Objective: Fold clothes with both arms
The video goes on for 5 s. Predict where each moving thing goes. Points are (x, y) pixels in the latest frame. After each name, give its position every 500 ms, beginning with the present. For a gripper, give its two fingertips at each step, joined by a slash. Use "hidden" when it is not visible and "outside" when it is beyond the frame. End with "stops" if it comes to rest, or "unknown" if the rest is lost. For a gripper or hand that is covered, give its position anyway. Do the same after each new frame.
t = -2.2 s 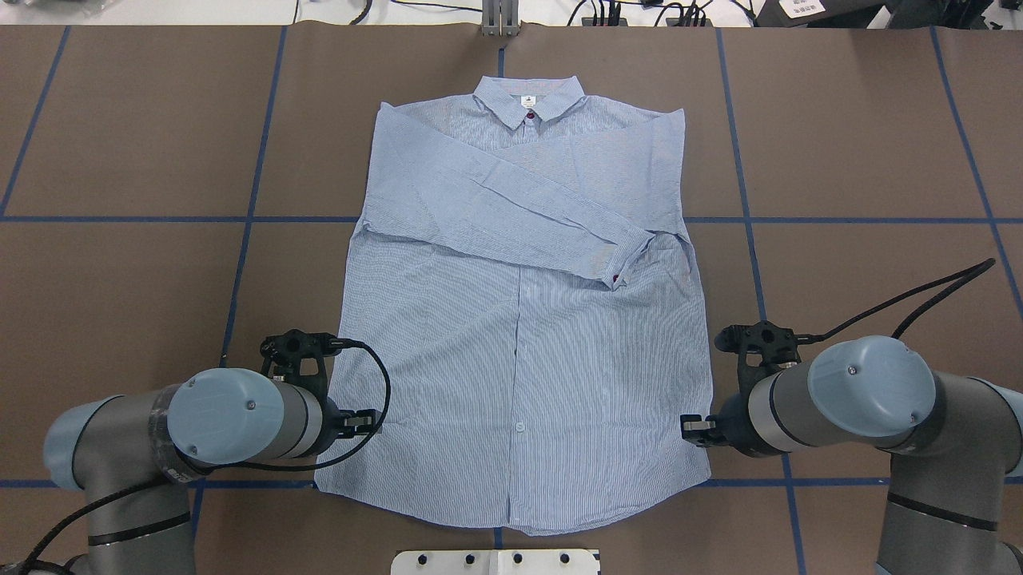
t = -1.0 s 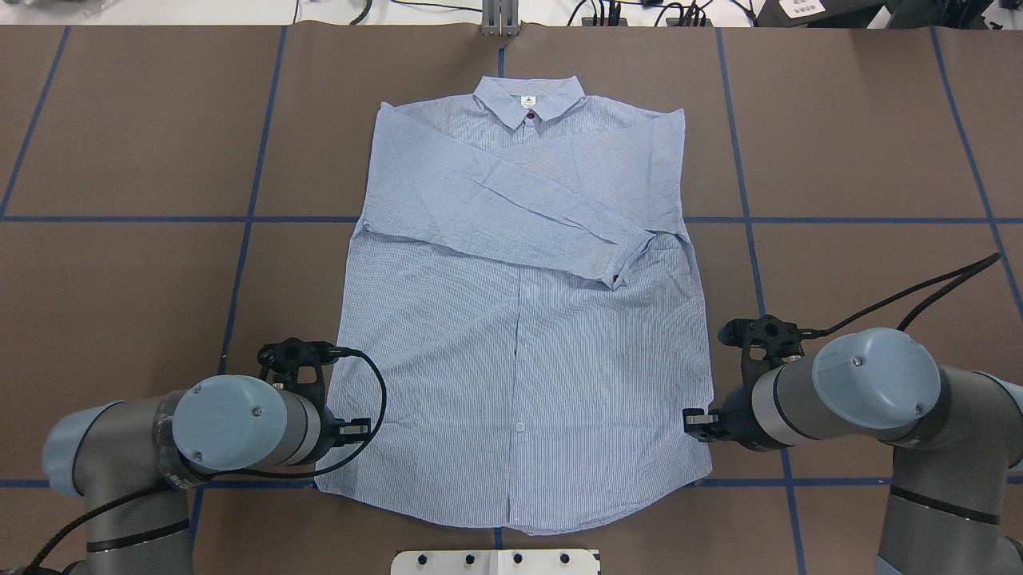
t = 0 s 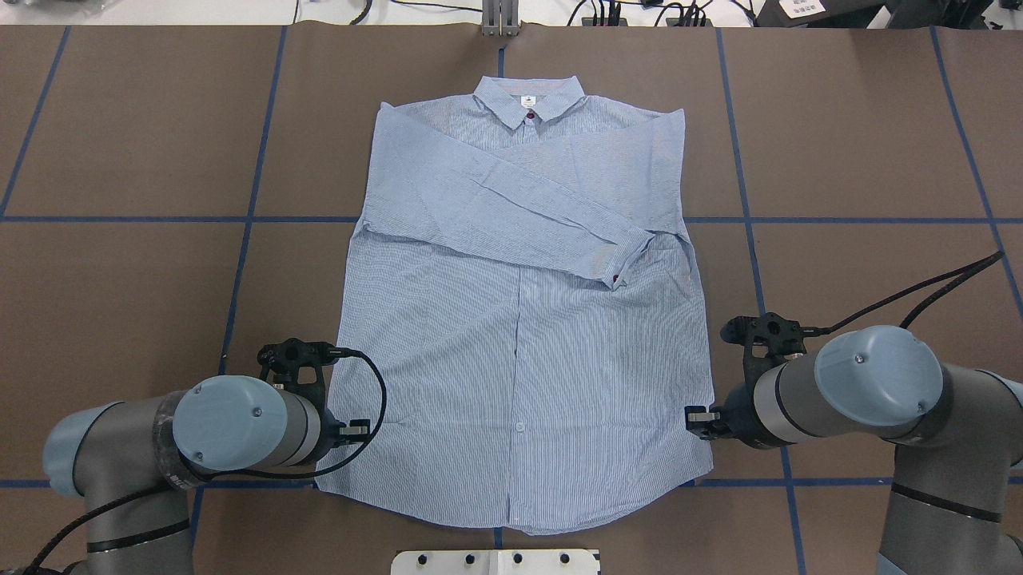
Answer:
robot's left gripper: (326, 437)/(348, 435) (327, 436)/(345, 435) (320, 437)/(339, 436) (317, 438)/(336, 437) (318, 441)/(338, 440) (316, 442)/(339, 441) (319, 443)/(340, 441) (324, 443)/(337, 442) (332, 442)/(333, 442) (325, 449)/(326, 449) (311, 465)/(311, 465)
robot's right gripper: (704, 430)/(704, 430) (704, 430)/(705, 430) (705, 430)/(705, 430) (706, 430)/(706, 430) (706, 430)/(707, 430) (707, 429)/(707, 429) (707, 428)/(708, 428) (708, 428)/(709, 428) (708, 427)/(709, 427) (709, 422)/(709, 422) (728, 411)/(729, 411)

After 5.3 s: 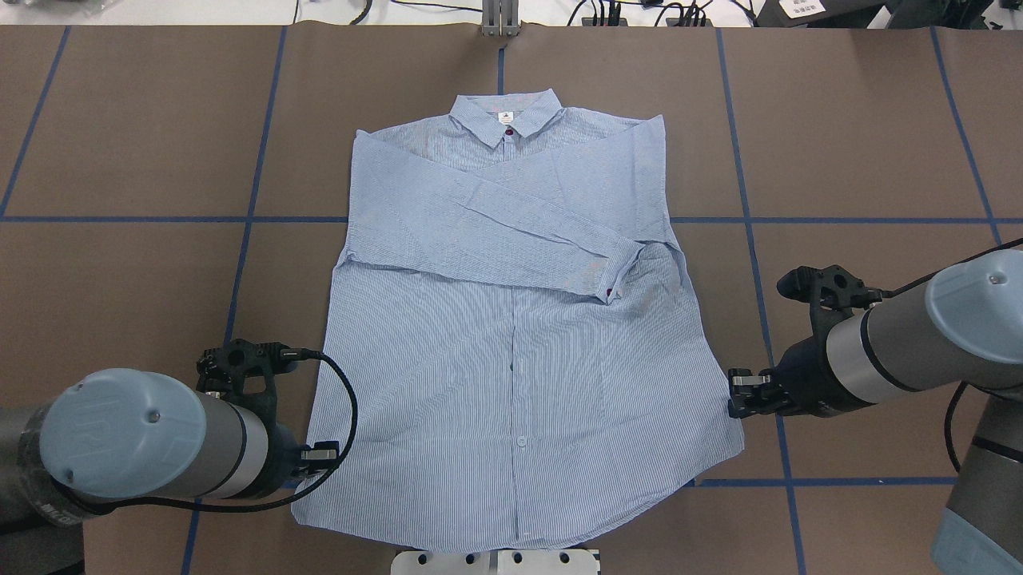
light blue striped shirt: (513, 335) (513, 328) (514, 326) (514, 331) (529, 368) (533, 384) (528, 379) (524, 361) (523, 325) (523, 289) (524, 283)
robot's left gripper: (308, 467)/(309, 467) (306, 469)/(307, 469) (308, 469)/(309, 469) (310, 479)/(311, 479) (303, 529)/(304, 529) (297, 567)/(298, 567) (314, 564)/(315, 564) (318, 515)/(319, 515) (328, 397)/(329, 397) (314, 303)/(314, 303) (329, 267)/(330, 267)
robot's right gripper: (737, 406)/(737, 406) (742, 405)/(743, 405) (747, 398)/(747, 398) (762, 401)/(763, 401) (810, 451)/(810, 451) (834, 474)/(834, 474) (803, 444)/(804, 444) (773, 390)/(773, 391) (738, 301)/(739, 301) (710, 234)/(711, 234) (704, 193)/(705, 194)

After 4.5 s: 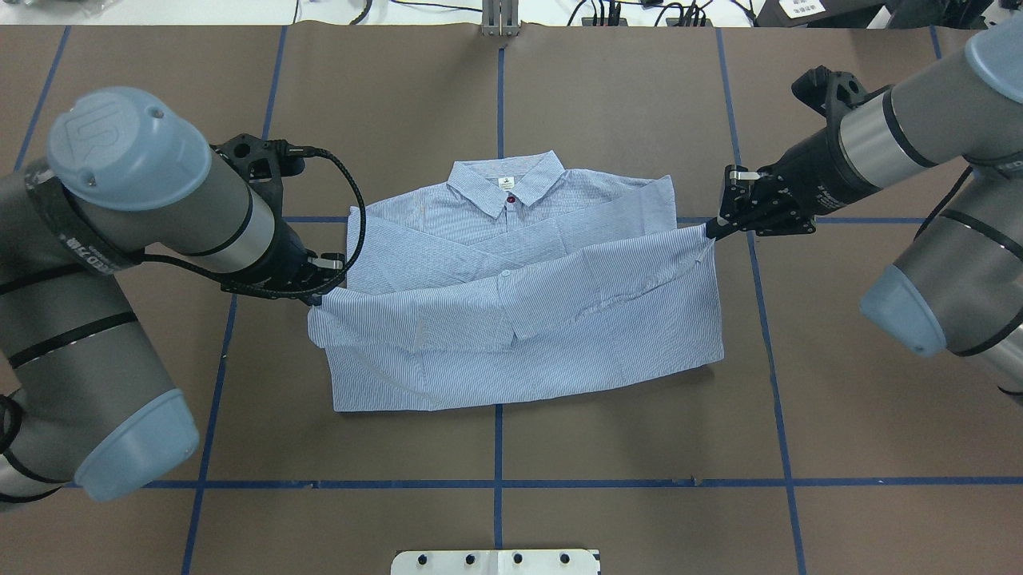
robot's left gripper: (314, 301)/(315, 301) (329, 266)/(330, 265) (334, 229)/(335, 229) (333, 219)/(334, 219) (332, 218)/(332, 218) (331, 219)/(332, 219) (336, 216)/(337, 216) (312, 207)/(346, 202) (283, 196)/(345, 186) stops
robot's right gripper: (710, 232)/(711, 233) (704, 192)/(704, 192) (697, 179)/(697, 179) (696, 174)/(696, 174) (694, 170)/(695, 170) (696, 169)/(697, 170) (690, 165)/(691, 165) (673, 157)/(701, 170) (670, 183)/(723, 205) (672, 257)/(726, 274) (669, 294)/(723, 307)

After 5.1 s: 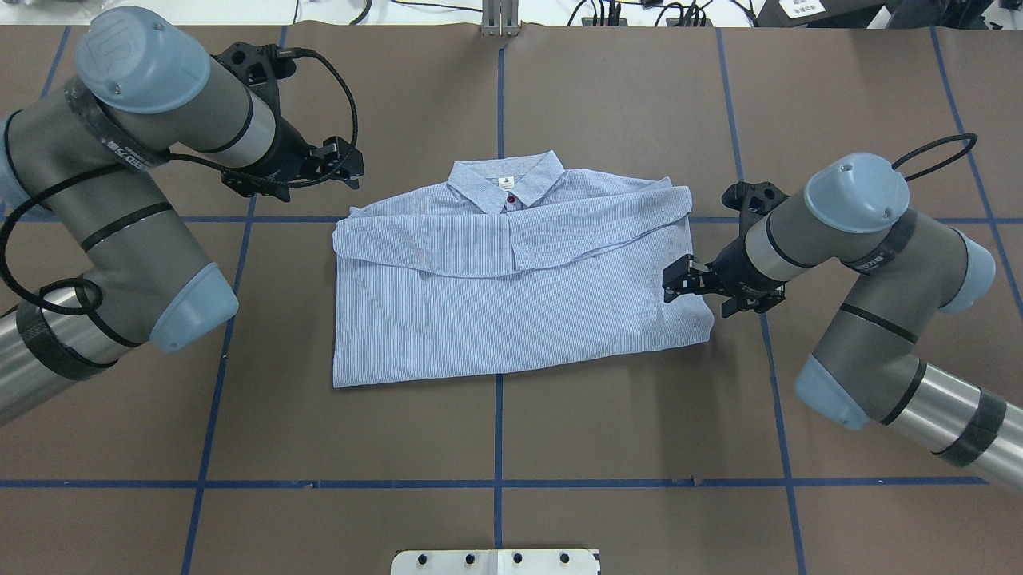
light blue striped shirt: (521, 273) (521, 273) (521, 273) (521, 274) (528, 285) (581, 338) (612, 380) (638, 419) stops
robot's left gripper: (290, 194)/(353, 183) (292, 194)/(354, 183) (291, 194)/(354, 183) (291, 194)/(353, 184) (291, 194)/(353, 183) (291, 193)/(353, 183) (290, 193)/(353, 182) (289, 193)/(352, 182) (295, 203)/(358, 193) (344, 334)/(407, 318) (381, 439)/(443, 413)
robot's right gripper: (669, 296)/(722, 309) (674, 307)/(722, 319) (681, 313)/(704, 319) (689, 318)/(697, 320) (704, 349)/(705, 349) (747, 447)/(748, 447) (786, 555)/(787, 555) outside (772, 556)/(814, 556) (744, 416)/(798, 425) (746, 355)/(797, 368)

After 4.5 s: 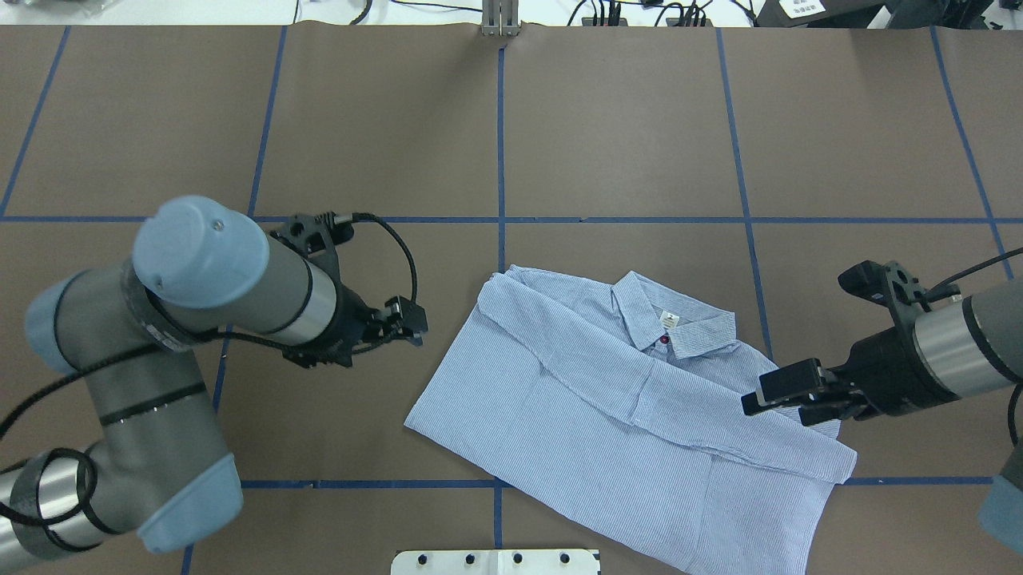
light blue striped shirt: (641, 423) (641, 423) (641, 423) (641, 423) (641, 423) (641, 423) (637, 422) (633, 421) (628, 417) (598, 372) (567, 326)
robot's left gripper: (346, 340)/(410, 323) (382, 440)/(444, 415) (398, 444)/(457, 416) (402, 439)/(457, 412) (401, 437)/(451, 412) (406, 434)/(445, 415) (413, 431)/(440, 417) (424, 419)/(424, 418) (410, 386)/(410, 386) (414, 289)/(414, 289) (447, 181)/(447, 181)
robot's right gripper: (744, 413)/(798, 422) (746, 354)/(797, 367) (741, 345)/(791, 358) (741, 342)/(792, 356) (743, 339)/(794, 353) (745, 337)/(796, 351) (746, 335)/(797, 350) (746, 335)/(797, 349) (747, 334)/(798, 349) (751, 326)/(802, 342) (761, 310)/(812, 328)

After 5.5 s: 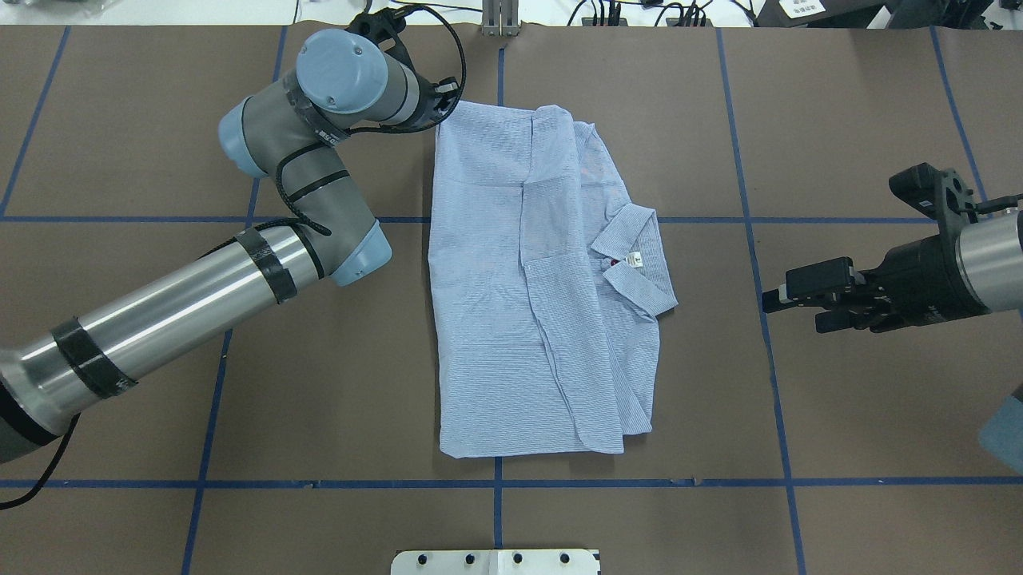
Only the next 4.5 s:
light blue striped shirt: (539, 283) (530, 264) stops
robot's left gripper: (436, 117)/(437, 116) (438, 92)/(438, 92) (439, 89)/(440, 88) (415, 97)/(454, 78) (359, 139)/(406, 118) (307, 164)/(355, 149) (297, 172)/(345, 157) stops
robot's right gripper: (764, 304)/(814, 322) (763, 298)/(814, 317) (761, 292)/(811, 310) (744, 285)/(794, 303) (649, 259)/(708, 272) (565, 232)/(630, 232) (499, 220)/(559, 211) (497, 239)/(551, 220) (509, 250)/(559, 226) (510, 256)/(558, 230)

